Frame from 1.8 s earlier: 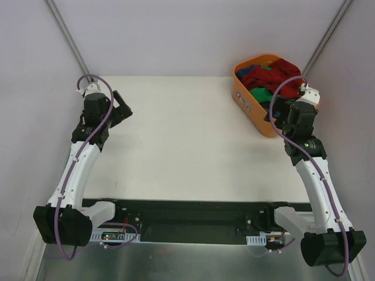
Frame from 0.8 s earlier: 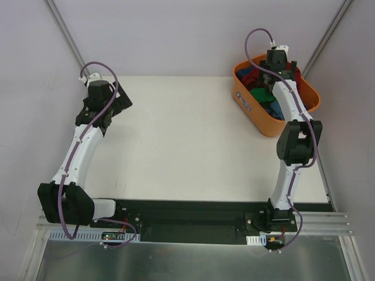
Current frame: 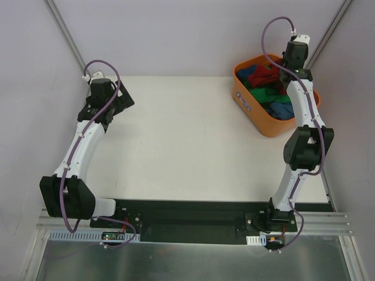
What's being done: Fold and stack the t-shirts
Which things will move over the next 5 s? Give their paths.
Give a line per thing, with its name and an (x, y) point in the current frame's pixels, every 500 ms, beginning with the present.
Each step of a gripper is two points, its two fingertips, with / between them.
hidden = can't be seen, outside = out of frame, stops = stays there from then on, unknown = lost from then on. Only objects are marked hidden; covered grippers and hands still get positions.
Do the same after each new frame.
red t-shirt: (274, 76) (270, 62) (226, 75) (167, 97) (198, 129) (206, 138) stops
robot's left gripper: (110, 109)/(129, 99) (108, 108)/(127, 97) (109, 113)/(128, 102) (98, 115)/(118, 102) (96, 123)/(114, 109) (111, 142)/(128, 129) (124, 154)/(136, 143) (132, 158)/(138, 153) (136, 155)/(141, 151) (142, 149)/(143, 149) (141, 147)/(141, 146)
robot's right gripper: (291, 70)/(291, 70) (301, 22)/(301, 22) (212, 17)/(212, 17) outside (233, 95)/(249, 90) (208, 121)/(226, 114) (192, 157)/(207, 152) (192, 158)/(207, 154) (192, 158)/(208, 153) (189, 165)/(203, 157) (195, 163)/(200, 160)

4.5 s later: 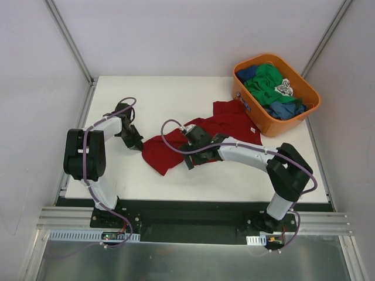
red t-shirt: (207, 137) (204, 136) (201, 134) (195, 125) (194, 110) (195, 108) (172, 124) (150, 140) (136, 145) (132, 144) (144, 142)
robot's left gripper: (142, 149)/(143, 149) (141, 147)/(141, 146) (140, 142)/(141, 142) (138, 120)/(139, 120) (113, 87)/(113, 87) (74, 86)/(74, 86) (85, 72)/(86, 71) (106, 123)/(124, 113) (109, 126)/(127, 115) (109, 130)/(127, 118) (112, 132)/(129, 120)
robot's right gripper: (189, 165)/(203, 158) (195, 163)/(200, 160) (203, 156)/(203, 156) (229, 119)/(229, 119) (274, 74)/(274, 74) (356, 54)/(356, 54) (302, 11)/(302, 11) (216, 89)/(233, 78) (172, 123)/(188, 116) (155, 151)/(170, 145) (173, 144)/(188, 141)

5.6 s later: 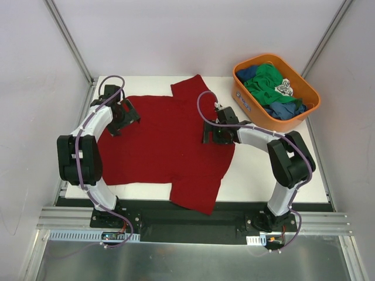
red t-shirt: (169, 143) (172, 145) (172, 145) (175, 139) stops
robot's left gripper: (121, 133)/(138, 122) (120, 134)/(137, 123) (122, 132)/(139, 123) (124, 123)/(140, 114) (122, 121)/(138, 112) (100, 173)/(110, 154) (102, 181)/(107, 166) (103, 177)/(105, 171) (105, 172)/(105, 172) (102, 164)/(102, 164) (102, 156)/(102, 156)
robot's right gripper: (203, 142)/(220, 142) (205, 132)/(223, 133) (206, 129)/(223, 129) (209, 115)/(225, 116) (207, 116)/(224, 115) (208, 124)/(225, 120) (211, 125)/(228, 121) (212, 124)/(230, 121) (214, 126)/(232, 123) (208, 139)/(225, 131) (194, 186)/(204, 170)

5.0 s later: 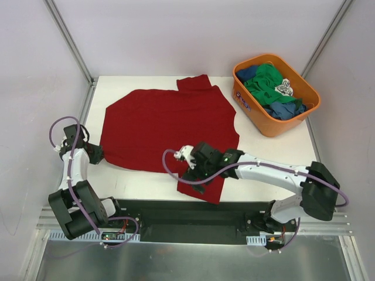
red t-shirt: (175, 136) (175, 136) (175, 136) (173, 138) (175, 143) (177, 136) (175, 130) stops
robot's left gripper: (102, 156)/(102, 155) (105, 154)/(106, 153) (106, 154)/(106, 154) (104, 157)/(104, 156) (102, 161)/(102, 161) (105, 147)/(105, 146) (104, 135)/(104, 135) (106, 132)/(106, 132) (101, 134)/(109, 117) (100, 133)/(110, 116) (97, 154)/(106, 137)
robot's right gripper: (195, 189)/(204, 173) (208, 205)/(213, 196) (210, 195)/(211, 194) (206, 200)/(206, 200) (210, 204)/(210, 204) (210, 168)/(210, 168) (213, 138)/(213, 138) (214, 127)/(214, 127) (210, 119)/(220, 114) (205, 131)/(222, 126) (210, 150)/(229, 147)

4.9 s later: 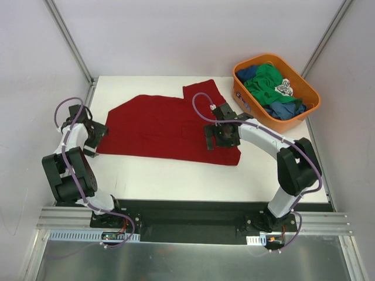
red t-shirt: (175, 127) (175, 127) (175, 127) (175, 129) (177, 139) (178, 142) (181, 144) (189, 150) (192, 151) stops
robot's left gripper: (97, 153)/(107, 135) (106, 152)/(110, 143) (108, 148)/(108, 147) (109, 153)/(110, 153) (107, 178)/(108, 175) (92, 162)/(100, 141) (107, 129)/(119, 112) (121, 110)/(138, 103) (142, 116)/(152, 116) (149, 123)/(149, 123) (148, 126)/(148, 126)
robot's right gripper: (209, 149)/(227, 147) (217, 153)/(235, 154) (226, 158)/(244, 163) (231, 164)/(238, 166) (241, 186)/(250, 188) (218, 146)/(237, 149) (206, 149)/(222, 153) (218, 164)/(236, 167) (219, 155)/(237, 156) (221, 159)/(240, 160) (223, 159)/(241, 160)

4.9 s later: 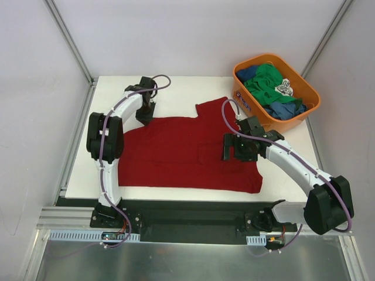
robot's left gripper: (147, 124)/(147, 124) (153, 150)/(157, 150) (146, 144)/(166, 142) (142, 141)/(154, 138) (139, 143)/(146, 142) (141, 137)/(142, 137) (144, 136)/(149, 135) (144, 142)/(146, 142) (143, 142)/(144, 142) (140, 123)/(140, 123) (130, 112)/(130, 112)
robot's right gripper: (222, 159)/(241, 160) (225, 162)/(244, 161) (225, 162)/(244, 161) (225, 162)/(244, 161) (226, 162)/(244, 161) (226, 161)/(245, 160) (226, 160)/(245, 159) (226, 160)/(244, 159) (225, 159)/(244, 158) (226, 155)/(245, 155) (219, 131)/(238, 131)

